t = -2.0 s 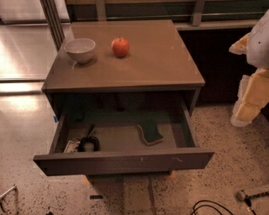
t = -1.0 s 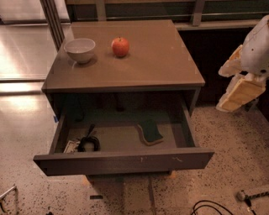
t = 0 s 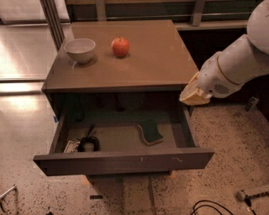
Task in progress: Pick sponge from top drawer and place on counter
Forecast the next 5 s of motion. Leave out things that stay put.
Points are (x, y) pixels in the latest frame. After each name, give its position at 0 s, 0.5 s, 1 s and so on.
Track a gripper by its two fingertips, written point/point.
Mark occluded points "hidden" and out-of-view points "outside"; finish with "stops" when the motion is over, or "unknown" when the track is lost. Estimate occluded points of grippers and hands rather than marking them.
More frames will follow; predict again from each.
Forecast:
robot gripper with yellow fingers: (181, 101)/(181, 98) (175, 110)/(175, 107) (165, 117)/(165, 113) (159, 121)/(159, 118) (155, 126)/(156, 120) (152, 132)/(154, 121) (149, 138)/(151, 121) (148, 146)/(154, 113) (146, 149)/(154, 112) (144, 149)/(151, 115) (142, 148)/(150, 116)

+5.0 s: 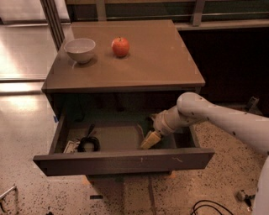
green and yellow sponge: (150, 132) (149, 132) (148, 127) (146, 120) (146, 117) (145, 110) (143, 101) (143, 91) (144, 80) (144, 73) (144, 71)
robot gripper with yellow fingers: (142, 148)/(150, 116) (141, 146)/(150, 117) (139, 140)/(148, 112) (138, 132)/(144, 105) (137, 130)/(143, 102) (134, 122)/(141, 95) (132, 113)/(140, 85) (132, 101)/(140, 76) (133, 90)/(141, 67) (133, 81)/(141, 61) (133, 80)/(142, 59)

